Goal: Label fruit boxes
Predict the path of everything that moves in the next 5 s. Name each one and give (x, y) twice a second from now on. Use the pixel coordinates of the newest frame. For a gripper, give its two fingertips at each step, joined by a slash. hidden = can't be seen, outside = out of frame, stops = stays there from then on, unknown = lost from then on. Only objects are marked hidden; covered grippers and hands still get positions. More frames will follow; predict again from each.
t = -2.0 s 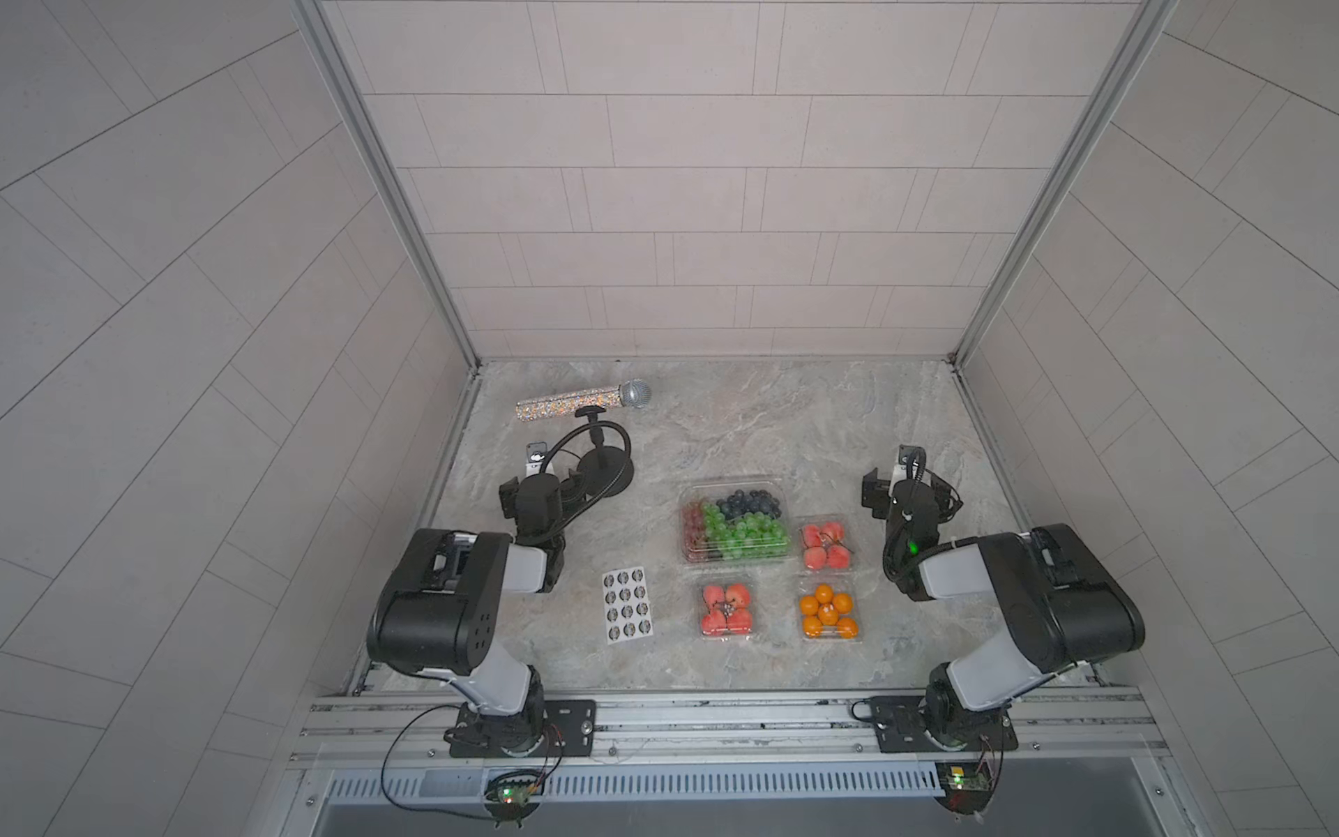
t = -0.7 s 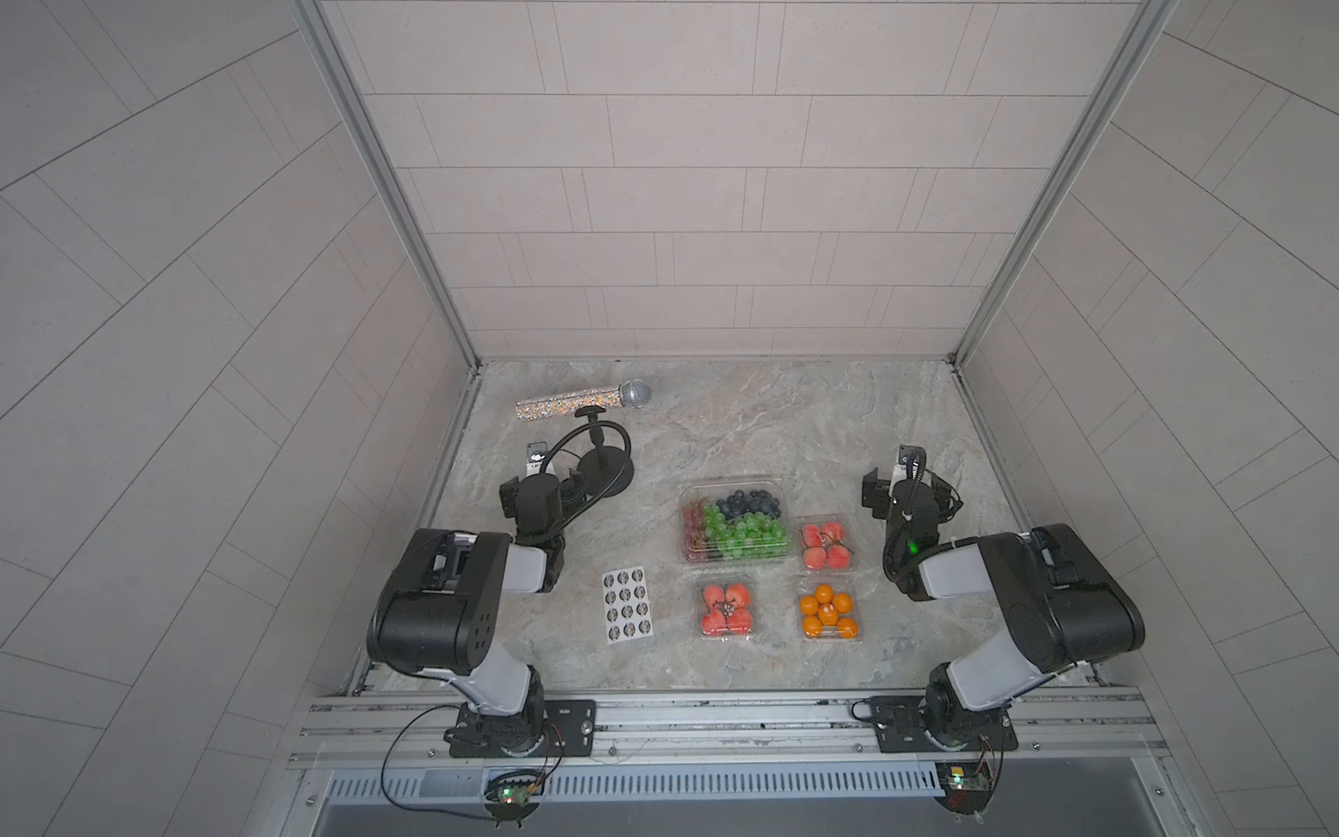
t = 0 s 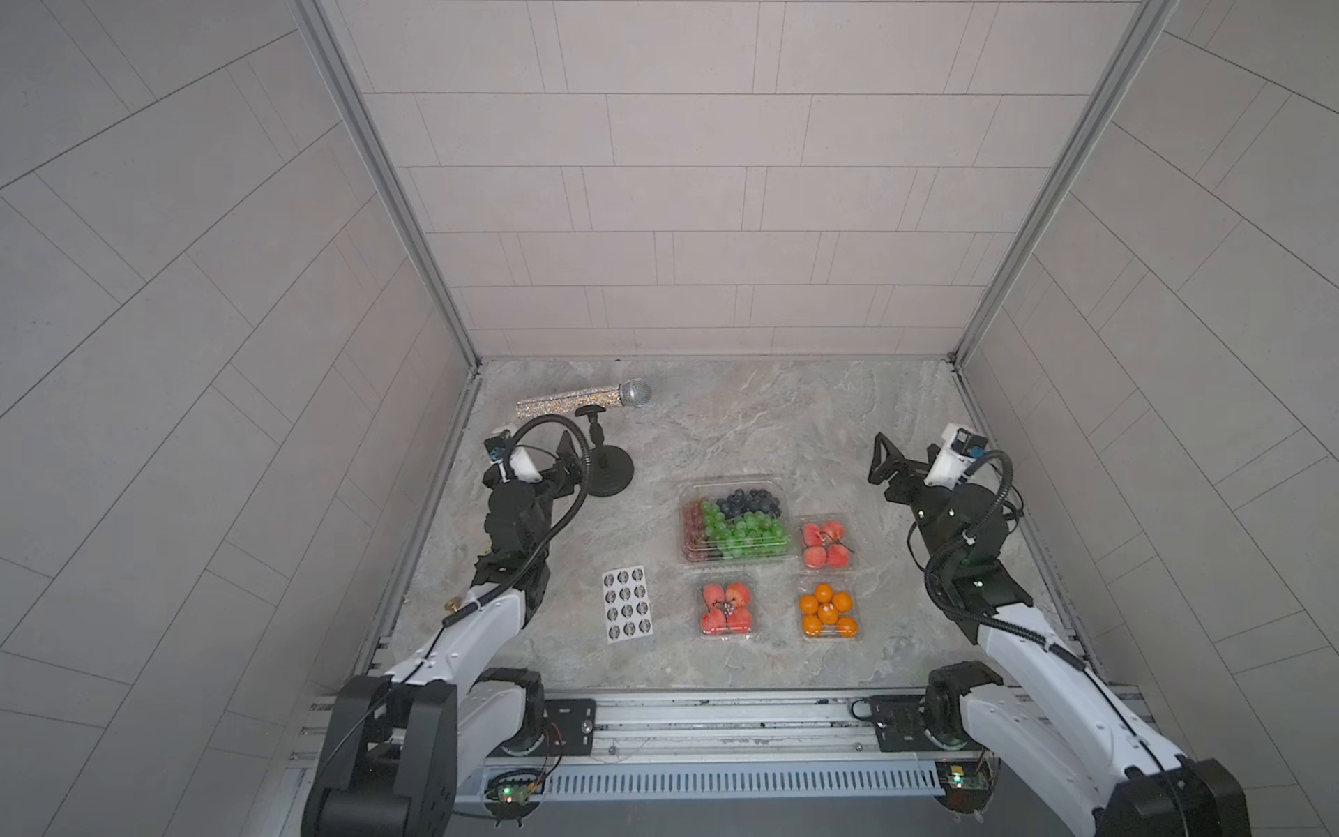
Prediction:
white sticker sheet: (626, 603) (626, 603) (626, 603) (626, 603) hidden hidden hidden (631, 594) (630, 586) (663, 554) (703, 540)
round fruit label sticker: (621, 578) (621, 578) (621, 578) hidden hidden hidden hidden hidden hidden (660, 522) (709, 506)
left gripper: (508, 452)/(580, 446) (561, 465)/(600, 471) (608, 527)/(647, 536) (621, 594)/(651, 615) (634, 601)/(661, 621) (653, 598)/(680, 607) (656, 597)/(680, 606) (654, 594)/(672, 602) (636, 586)/(644, 592) (653, 548)/(659, 552) (699, 525)/(701, 531)
right gripper: (879, 435)/(937, 448) (854, 460)/(887, 462) (751, 506)/(806, 492) (776, 519)/(824, 519) (772, 523)/(818, 525) (772, 523)/(818, 525) (774, 523)/(820, 525) (774, 525)/(820, 526) (766, 531)/(812, 529) (736, 537)/(769, 520) (713, 526)/(725, 502)

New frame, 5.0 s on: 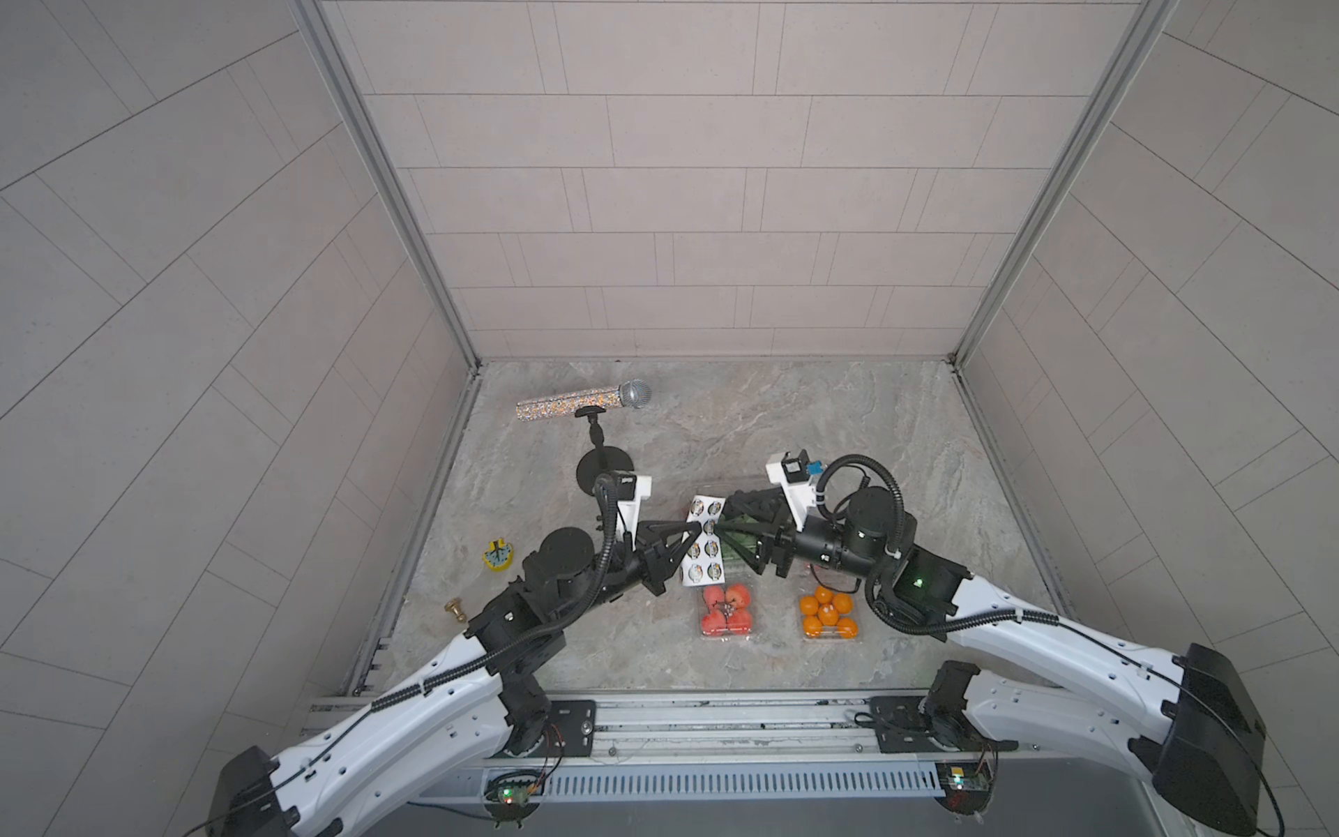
white sticker sheet: (703, 540) (707, 540) (757, 500) (749, 522) (743, 542) (741, 545) (737, 542) (743, 544) (741, 546) (751, 561) (747, 561)
round fruit label sticker: (709, 506) (711, 506) (768, 475) (759, 495) (749, 516) (748, 522) (745, 519) (747, 521) (745, 521) (751, 536) hidden
left gripper: (699, 525)/(701, 531) (703, 523)/(705, 529) (701, 502)/(716, 527) (712, 508)/(739, 554) (727, 509)/(744, 544) (733, 534)/(735, 539) (731, 534)/(733, 538) (736, 536)/(736, 540) (730, 538)/(736, 548) (724, 525)/(728, 542) (732, 536)/(734, 542)
right gripper: (713, 527)/(726, 502) (709, 511)/(713, 506) (776, 481)/(778, 477) (772, 504)/(774, 499) (763, 523)/(766, 517) (761, 523)/(761, 511) (761, 523)/(754, 495) (745, 525)/(745, 508) (743, 525)/(745, 521) (747, 540)/(747, 534) (743, 538)/(743, 534)

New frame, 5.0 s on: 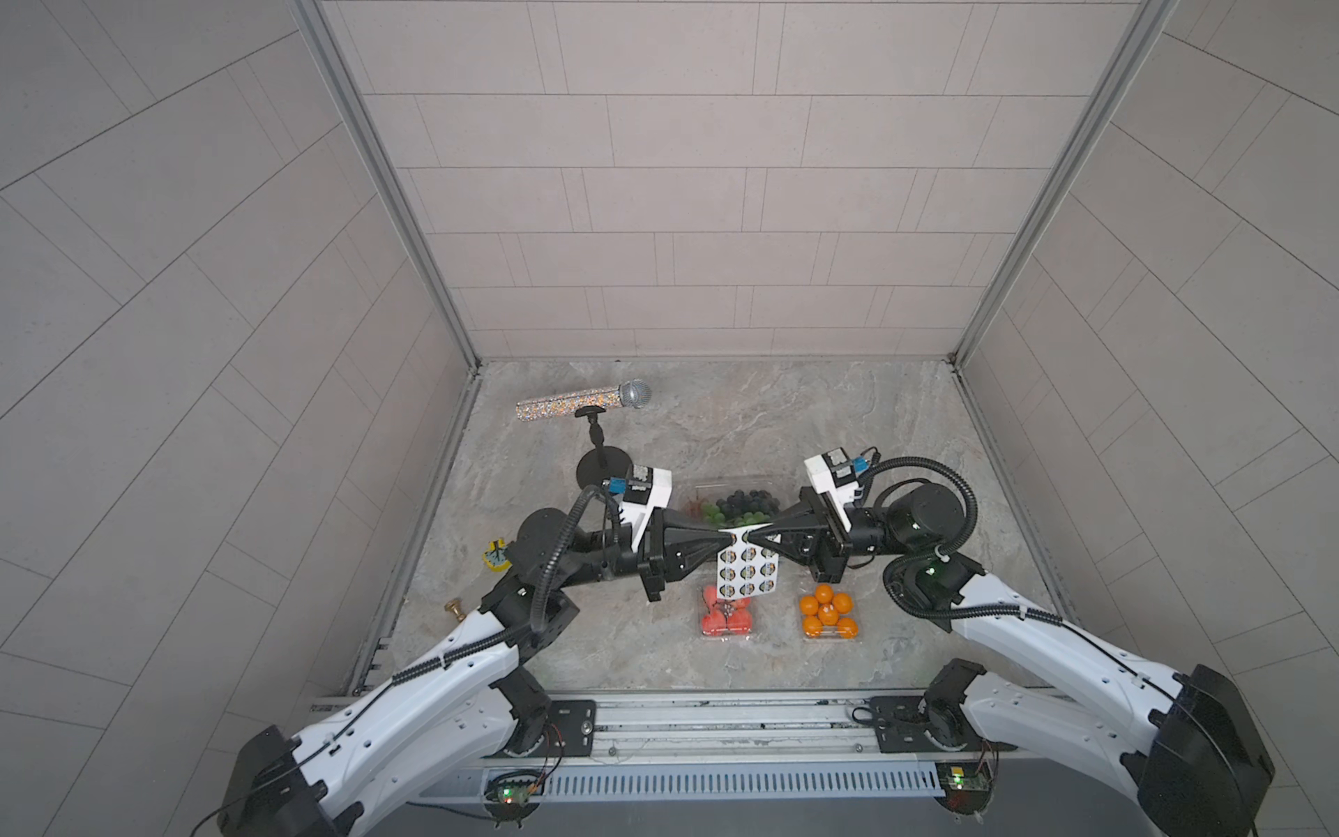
left gripper: (732, 536)/(734, 542) (731, 534)/(733, 540) (734, 532)/(735, 538) (738, 530)/(738, 537) (736, 531)/(736, 538) (736, 531)/(736, 538) (736, 531)/(736, 538) (731, 525)/(736, 545) (724, 517)/(735, 554) (718, 508)/(734, 563) (726, 529)/(741, 561)

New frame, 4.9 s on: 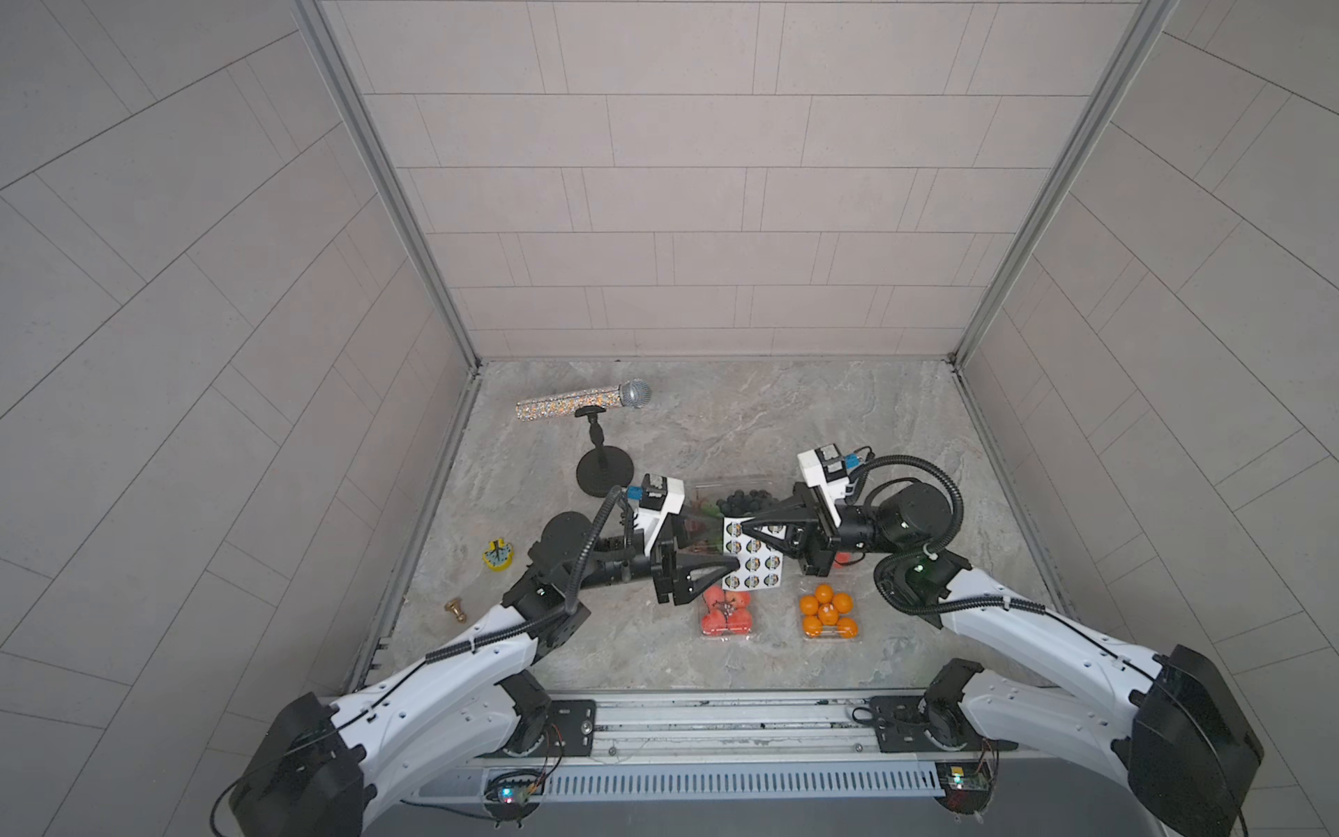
white sticker sheet: (753, 552) (749, 552) (749, 544) (749, 544) (744, 539) (733, 528) (720, 519) (707, 511) (710, 512) (710, 511) (687, 507)
round fruit label sticker: hidden hidden hidden hidden hidden (735, 503) (721, 495) (707, 488) (709, 489) (708, 490) (722, 498)
left gripper: (724, 525)/(741, 563) (736, 544)/(741, 552) (741, 536)/(743, 540) (741, 537)/(743, 541) (736, 533)/(738, 538) (725, 525)/(727, 531) (713, 519)/(715, 525) (701, 513)/(703, 519) (704, 511)/(706, 517) (703, 511)/(705, 517) (683, 503)/(685, 509)
right gripper: (741, 529)/(741, 525) (736, 527)/(736, 523) (734, 525)/(734, 521) (730, 525)/(728, 511) (732, 529)/(728, 501) (731, 531)/(731, 493) (718, 525)/(723, 493) (705, 519)/(716, 492) (701, 504)/(705, 492) (698, 499)/(700, 493) (723, 500)/(725, 494)

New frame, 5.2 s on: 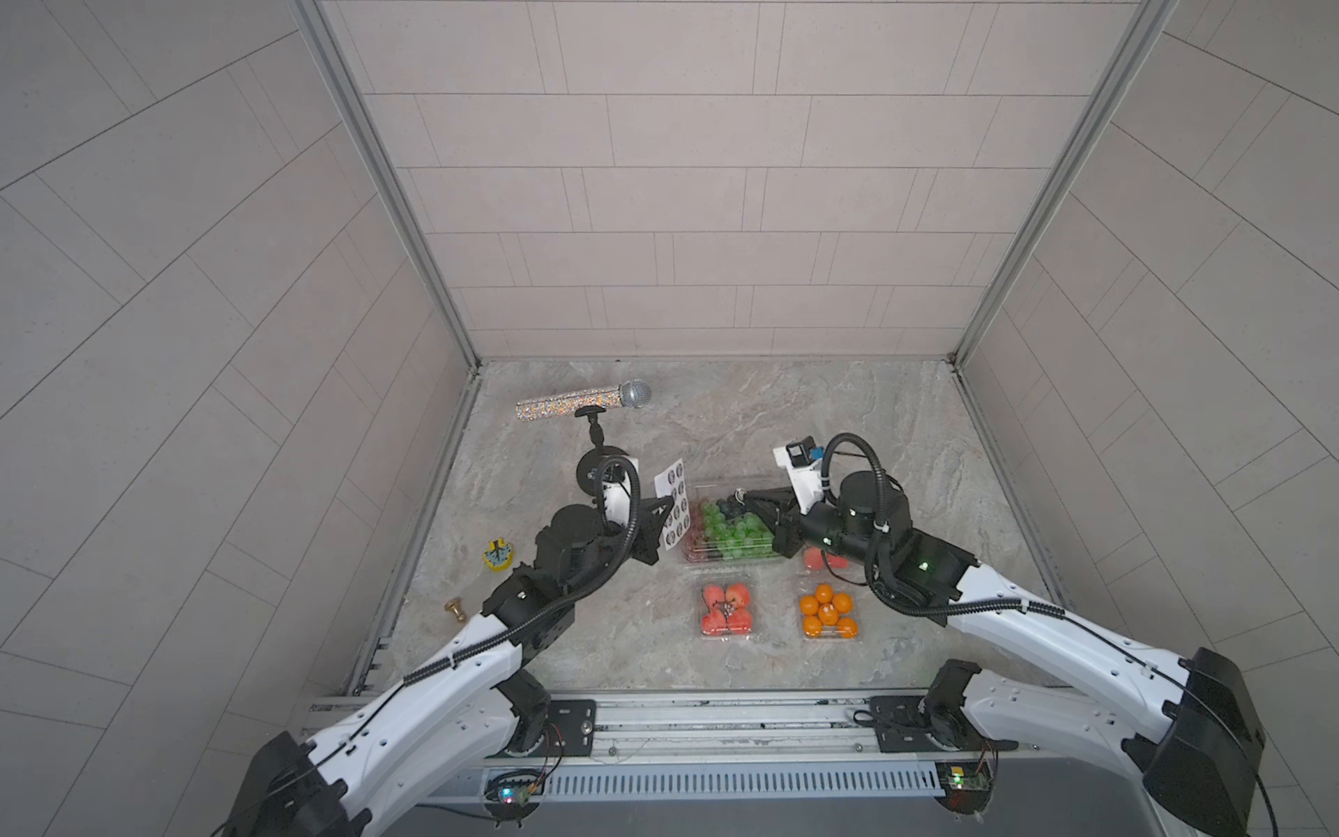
white sticker sheet: (672, 504) (651, 551) (641, 569) stops
left gripper: (672, 498)/(674, 504) (646, 543)/(650, 549) (634, 561)/(639, 567) (632, 561)/(636, 567) (630, 561)/(635, 568) (633, 561)/(638, 568) (635, 559)/(640, 566) (639, 557)/(648, 569) (646, 556)/(667, 580) (649, 556)/(677, 582) (653, 562)/(682, 586)
right gripper: (741, 500)/(743, 494) (730, 505)/(734, 498) (726, 507)/(731, 501) (726, 508)/(732, 503) (725, 508)/(732, 504) (724, 508)/(732, 504) (724, 508)/(734, 503) (733, 511)/(752, 503) (764, 514)/(801, 505) stops

